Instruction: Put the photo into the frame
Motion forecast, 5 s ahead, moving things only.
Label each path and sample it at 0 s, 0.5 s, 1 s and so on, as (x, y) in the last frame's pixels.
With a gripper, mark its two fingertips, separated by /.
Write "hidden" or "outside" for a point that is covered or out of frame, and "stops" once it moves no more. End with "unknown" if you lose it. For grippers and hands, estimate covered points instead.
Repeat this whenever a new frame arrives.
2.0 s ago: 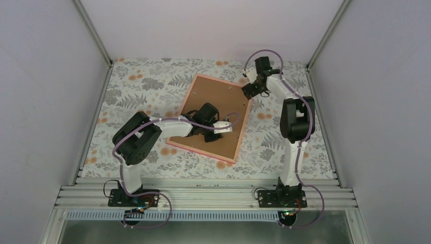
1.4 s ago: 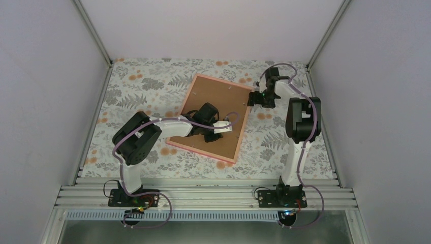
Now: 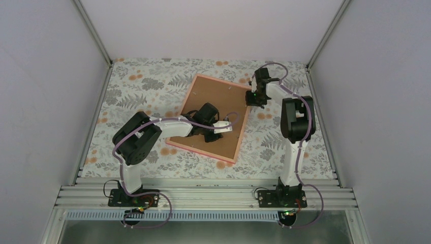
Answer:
pink picture frame: (213, 117) (213, 117) (214, 119) (213, 122) (213, 123) (213, 124) stops
robot's left gripper: (221, 130)/(222, 137) (218, 117)/(221, 128) (218, 83)/(225, 95) (222, 76)/(228, 88) (220, 84)/(226, 95) (216, 84)/(220, 90) (216, 86)/(219, 90) (218, 83)/(221, 89) (216, 79)/(220, 88) (217, 86)/(221, 94) (218, 86)/(220, 90)
robot's right gripper: (249, 104)/(252, 104) (248, 104)/(251, 104) (248, 103)/(250, 103) (244, 103)/(247, 103) (244, 103)/(246, 103) stops

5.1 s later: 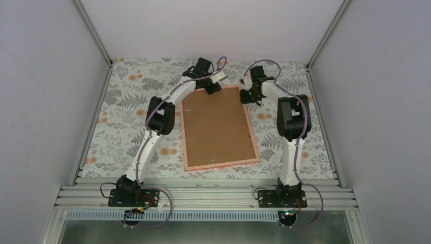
robot's left gripper: (218, 86)/(220, 89) (213, 78)/(221, 88) (186, 60)/(197, 75) (178, 94)/(186, 106) (181, 95)/(191, 105) (183, 100)/(194, 109) (179, 102)/(189, 111) (178, 105)/(187, 114) (180, 100)/(190, 108) (178, 101)/(186, 111) (179, 103)/(185, 111)
robot's right gripper: (241, 101)/(243, 101) (241, 101)/(243, 101) (239, 101)/(246, 101) (230, 97)/(243, 93) (208, 103)/(214, 101) (208, 111)/(213, 110) stops

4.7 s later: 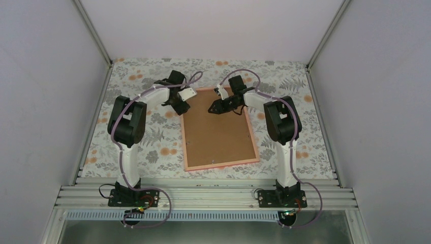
robot's left gripper: (178, 102)/(185, 111) (179, 104)/(184, 111) (176, 108)/(183, 112) (178, 109)/(184, 111) (178, 107)/(183, 110) (179, 104)/(183, 107) (179, 105)/(184, 108) (181, 103)/(184, 104) (181, 102)/(186, 106) (183, 100)/(188, 103) (169, 86)/(185, 96)

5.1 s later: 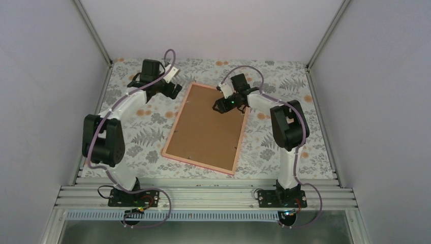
pink picture frame: (209, 126) (209, 126) (209, 126) (210, 125) (212, 124) (212, 123) (213, 124) (217, 117) (224, 97) (237, 67) (239, 66)
robot's left gripper: (166, 77)/(182, 89) (178, 115)/(182, 133) (182, 154)/(180, 167) (185, 157)/(183, 164) (190, 158)/(189, 160) (192, 157)/(191, 159) (192, 157)/(192, 160) (193, 153)/(192, 156) (188, 106)/(194, 126) (158, 84)/(175, 98) (135, 73)/(156, 81)
robot's right gripper: (213, 108)/(221, 104) (226, 82)/(240, 74) (238, 103)/(250, 101) (246, 115)/(257, 118) (250, 121)/(258, 128) (246, 122)/(248, 133) (237, 122)/(238, 129) (238, 119)/(238, 121) (246, 99)/(247, 100) (261, 73)/(263, 72) (253, 72)/(256, 69)

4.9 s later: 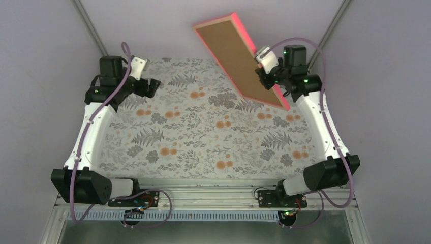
pink picture frame: (242, 62) (219, 91) (212, 109) (210, 113) (208, 118) (207, 119) stops
robot's left gripper: (139, 74)/(160, 83) (111, 67)/(135, 70) (115, 72)/(137, 74) (118, 78)/(140, 80) (120, 79)/(141, 82) (117, 70)/(139, 79) (137, 106)/(152, 118) (157, 135)/(165, 152) (160, 134)/(168, 153) (165, 136)/(171, 156) (167, 139)/(171, 160)
robot's right gripper: (256, 70)/(259, 67) (227, 97)/(228, 94) (218, 123)/(218, 119) (212, 142)/(212, 130) (204, 150)/(205, 128) (224, 101)/(235, 83) (236, 92)/(248, 82) (227, 82)/(238, 76) (214, 89)/(225, 83) (215, 92)/(225, 86) (223, 97)/(232, 91)

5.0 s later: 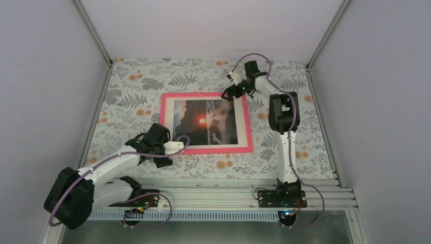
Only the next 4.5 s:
robot's left gripper: (167, 139)/(170, 159) (160, 124)/(168, 143) (155, 110)/(167, 126) (157, 106)/(170, 120) (160, 105)/(172, 119) (160, 104)/(173, 118) (161, 103)/(173, 117) (153, 97)/(167, 110) (123, 75)/(143, 85) (117, 101)/(138, 107)
robot's right gripper: (223, 98)/(233, 91) (237, 110)/(245, 103) (242, 129)/(249, 122) (242, 140)/(248, 133) (242, 148)/(247, 142) (241, 151)/(246, 145) (240, 152)/(245, 147) (248, 128)/(256, 122) (269, 99)/(280, 93) (269, 115)/(281, 113)

